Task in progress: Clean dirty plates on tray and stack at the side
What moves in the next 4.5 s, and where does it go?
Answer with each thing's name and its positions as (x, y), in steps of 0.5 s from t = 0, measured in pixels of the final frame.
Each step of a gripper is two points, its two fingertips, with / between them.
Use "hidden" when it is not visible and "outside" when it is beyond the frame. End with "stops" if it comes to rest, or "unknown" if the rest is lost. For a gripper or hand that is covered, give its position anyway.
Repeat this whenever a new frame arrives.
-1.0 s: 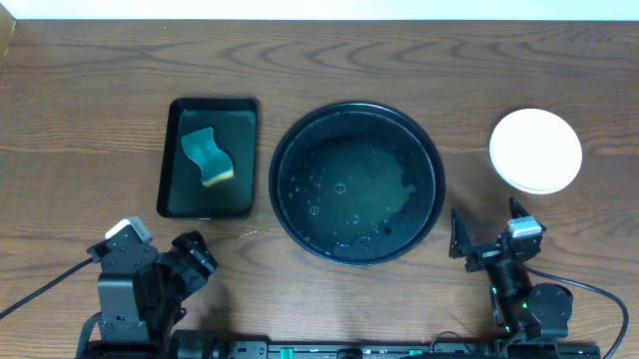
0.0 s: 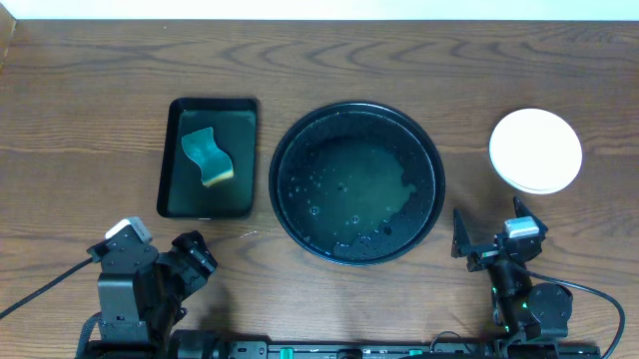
robot's left gripper: (170, 247)/(206, 225) (179, 244)/(219, 230) (196, 231)/(242, 243) (207, 198)/(251, 213) (199, 193)/(242, 202) (184, 196)/(228, 200) stops

